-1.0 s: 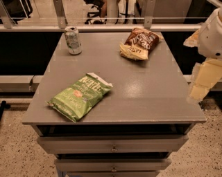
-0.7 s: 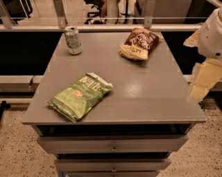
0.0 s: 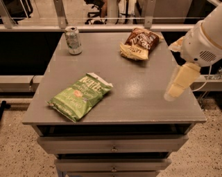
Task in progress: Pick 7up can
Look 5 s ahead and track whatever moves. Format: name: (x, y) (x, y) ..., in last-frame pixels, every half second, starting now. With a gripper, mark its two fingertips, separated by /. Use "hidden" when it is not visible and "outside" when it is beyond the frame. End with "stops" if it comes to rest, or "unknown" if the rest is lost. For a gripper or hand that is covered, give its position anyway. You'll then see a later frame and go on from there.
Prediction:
robot gripper: (168, 98)/(169, 48) (141, 82)/(148, 42) (120, 71)/(131, 38) (107, 66)/(120, 36) (103, 66)/(117, 36) (97, 64)/(112, 34) (87, 58)/(103, 30) (78, 55)/(94, 28) (67, 53)/(83, 28) (61, 49)/(73, 30) (61, 45)/(68, 34)

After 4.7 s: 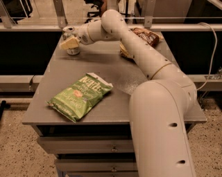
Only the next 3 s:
silver and green 7up can: (71, 41) (72, 41) (76, 37) (81, 31) (84, 26) (86, 22) (89, 20)
robot gripper: (60, 46)/(69, 33) (61, 45)/(68, 35) (65, 40)/(71, 31) (70, 34)/(76, 25) (72, 29)/(78, 21) (74, 26)/(80, 17) (78, 24)/(83, 16)

